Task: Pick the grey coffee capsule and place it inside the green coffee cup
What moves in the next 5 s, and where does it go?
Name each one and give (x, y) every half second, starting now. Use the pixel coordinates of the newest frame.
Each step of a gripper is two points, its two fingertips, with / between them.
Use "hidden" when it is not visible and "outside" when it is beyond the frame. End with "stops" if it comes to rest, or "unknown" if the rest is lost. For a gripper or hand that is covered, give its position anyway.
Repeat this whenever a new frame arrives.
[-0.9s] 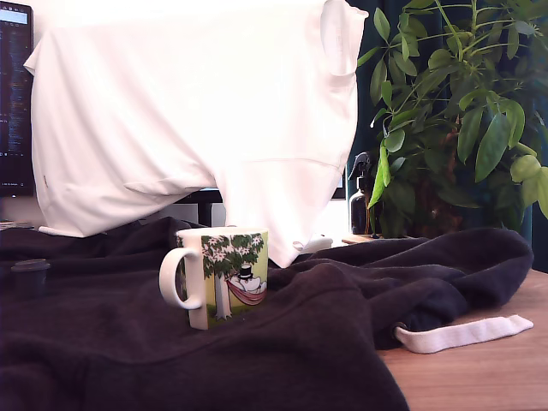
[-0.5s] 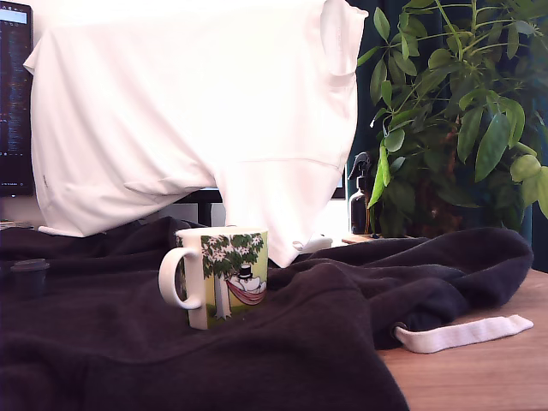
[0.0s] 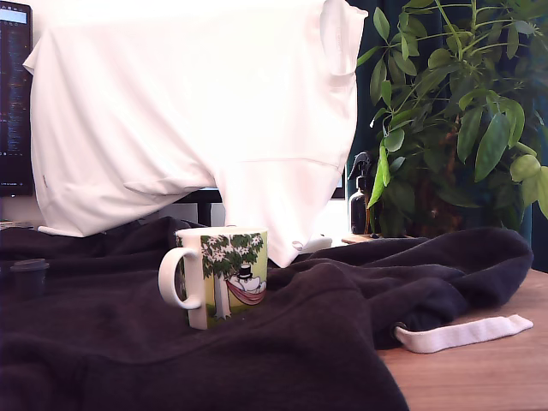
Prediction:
grey coffee capsule: (30, 277) (30, 277) (30, 277) hidden hidden (66, 238) (159, 140) (214, 163) hidden hidden hidden
gripper: outside outside (0, 245)/(53, 243) (20, 296)/(69, 297) (34, 290)/(59, 291) (80, 247)/(95, 244) (176, 148)/(187, 141) (225, 182)/(237, 174) (217, 199)/(231, 191) (186, 185)/(221, 171) (35, 119)/(90, 106)

